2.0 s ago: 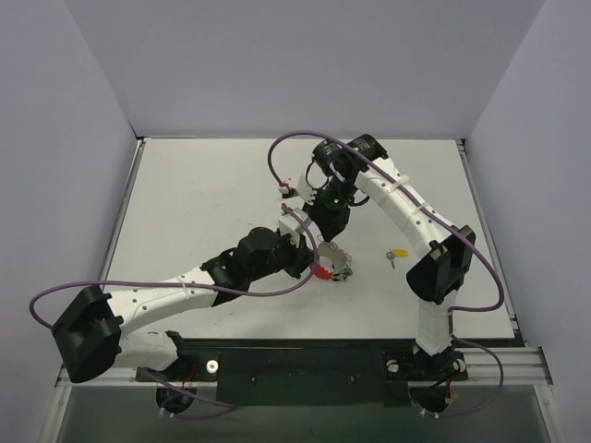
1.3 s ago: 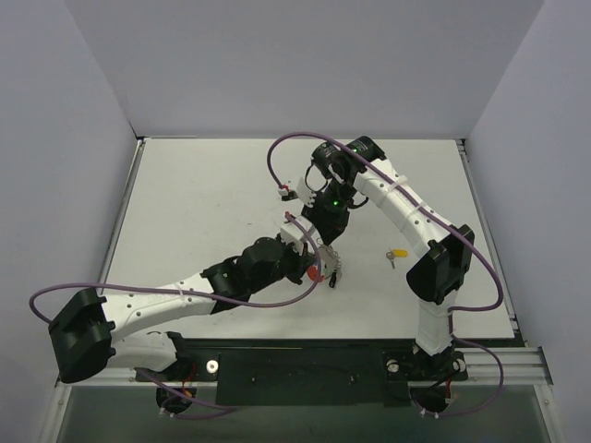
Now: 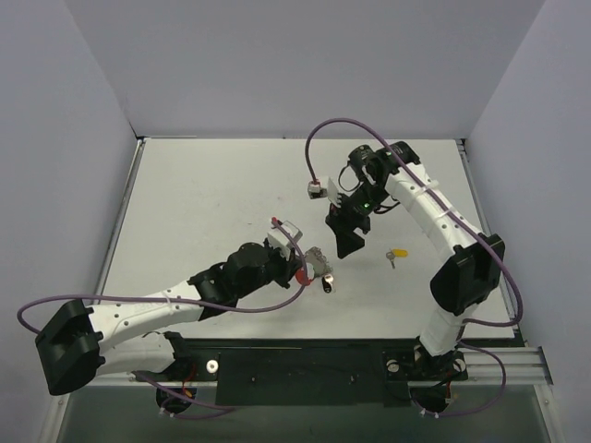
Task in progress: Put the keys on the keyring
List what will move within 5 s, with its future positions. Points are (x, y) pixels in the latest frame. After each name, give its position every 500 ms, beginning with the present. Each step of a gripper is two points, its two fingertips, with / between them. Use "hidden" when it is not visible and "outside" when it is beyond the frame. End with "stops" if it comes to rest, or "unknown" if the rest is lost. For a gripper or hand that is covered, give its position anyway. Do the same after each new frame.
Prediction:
red-handled metal keyring with keys: (314, 267) (311, 276) (310, 275) stops
robot's left gripper: (304, 261)/(304, 261) (302, 272)/(302, 272) (302, 270)/(302, 270) (302, 271)/(302, 271) (302, 270)/(302, 270) (299, 271)/(299, 271) stops
robot's right gripper: (339, 257)/(340, 240) (330, 267)/(315, 244) (323, 273)/(311, 258) (321, 269)/(316, 261) (323, 267)/(319, 260) (322, 258)/(318, 246) (312, 258)/(310, 246) (313, 262)/(310, 252) (309, 260)/(308, 253) stops

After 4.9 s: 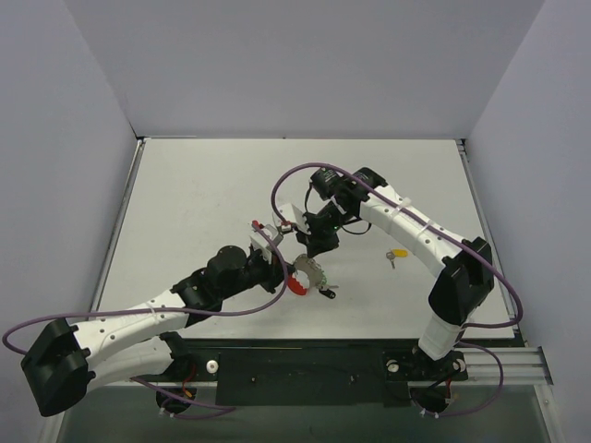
red-handled metal keyring with keys: (307, 276) (306, 279) (304, 282) (304, 282) (305, 280) (305, 278) (306, 278) (306, 277) (304, 279) (313, 273) (316, 268)
robot's left gripper: (294, 268)/(294, 268) (295, 270)/(295, 270) (292, 274)/(292, 274) (290, 277)/(290, 277) (293, 272)/(293, 272) (294, 270)/(294, 270) (294, 270)/(294, 270) (294, 269)/(294, 269) (293, 269)/(293, 269) (277, 263)/(284, 270) (268, 259)/(279, 265)

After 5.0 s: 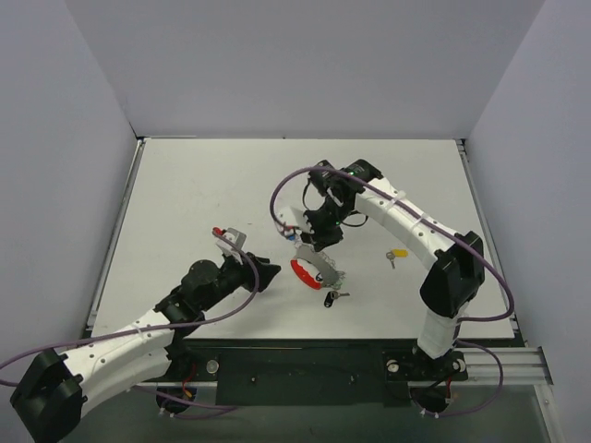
robot's left gripper: (268, 260)/(279, 266) (261, 250)/(275, 251) (253, 246)/(267, 248) (251, 251)/(266, 253) stops
robot's right gripper: (317, 251)/(316, 247) (302, 223)/(309, 220) (295, 227)/(301, 224) (302, 236)/(309, 232) (298, 238)/(306, 234) (300, 242)/(307, 237) (301, 245)/(308, 238) (305, 243)/(311, 236) stops

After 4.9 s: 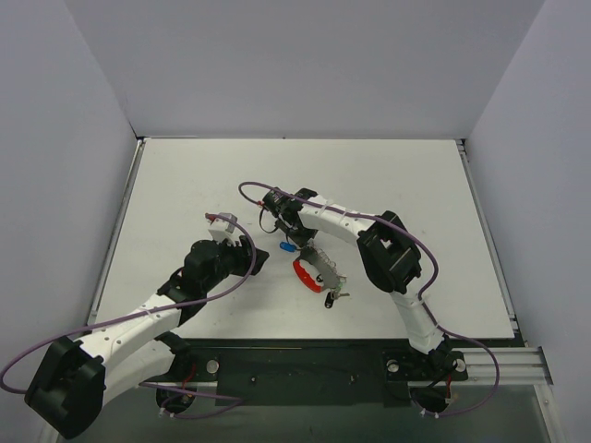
red-handled metal keyring with keys: (318, 269) (318, 269) (318, 269) (320, 269) (317, 263) (311, 253) (308, 249) (310, 256) (308, 260) stops
robot's left gripper: (252, 251)/(267, 253) (252, 250)/(267, 253) (252, 250)/(267, 252) (251, 249)/(266, 251) (250, 247)/(265, 250) (253, 242)/(266, 249) (277, 226)/(287, 237) (293, 226)/(299, 238) (302, 234)/(305, 243) (303, 237)/(306, 244) (307, 243)/(308, 247)
robot's right gripper: (307, 242)/(312, 237) (306, 243)/(311, 238) (306, 243)/(310, 240) (308, 243)/(310, 241) (305, 235)/(307, 234) (309, 228)/(311, 227) (305, 225)/(306, 224) (308, 237)/(308, 235) stops

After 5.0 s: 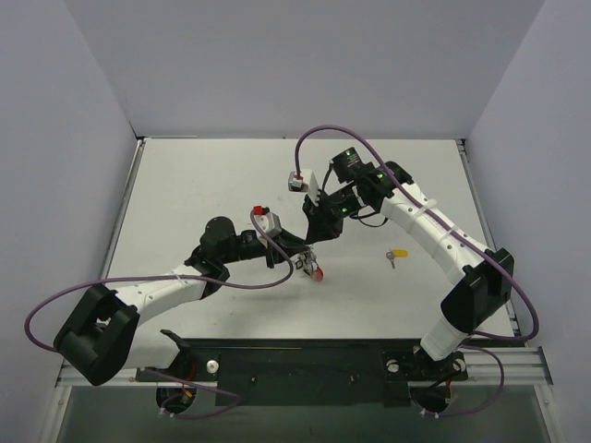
robot's left gripper: (307, 243)/(308, 247) (307, 245)/(307, 245) (301, 244)/(301, 244) (303, 249)/(303, 249) (303, 252)/(303, 252) (303, 252)/(303, 252) (303, 251)/(303, 251) (296, 243)/(302, 253) (293, 252)/(300, 267) (298, 239)/(306, 252) (307, 237)/(310, 243)
robot's right gripper: (307, 242)/(308, 240) (307, 242)/(308, 240) (310, 247)/(311, 232) (325, 270)/(316, 254) (319, 263)/(312, 251) (310, 260)/(307, 252) (306, 255)/(305, 253) (307, 254)/(307, 251) (318, 242)/(317, 239) stops

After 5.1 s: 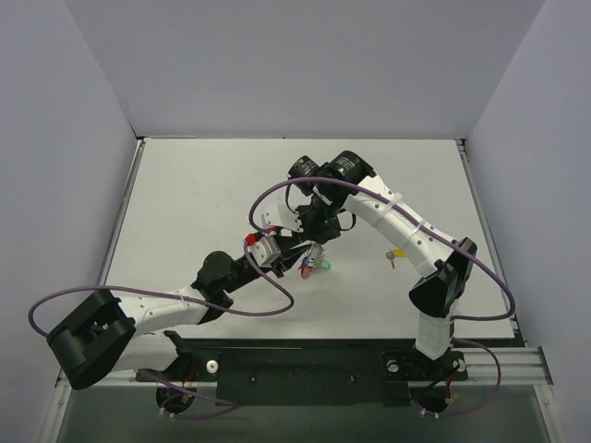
robot's left gripper: (308, 237)/(311, 243) (313, 237)/(315, 242) (314, 238)/(317, 244) (315, 241)/(317, 246) (316, 249)/(316, 249) (316, 249)/(317, 249) (316, 248)/(316, 250) (314, 244)/(315, 245) (315, 244)/(316, 248) (318, 248)/(318, 248) (302, 250)/(302, 250)
robot's right gripper: (321, 244)/(320, 241) (321, 244)/(321, 241) (323, 246)/(322, 244) (322, 249)/(322, 246) (323, 250)/(323, 247) (324, 250)/(323, 248) (323, 250)/(322, 248) (324, 251)/(323, 248) (324, 251)/(324, 249) (325, 252)/(324, 250) (340, 259)/(335, 242)

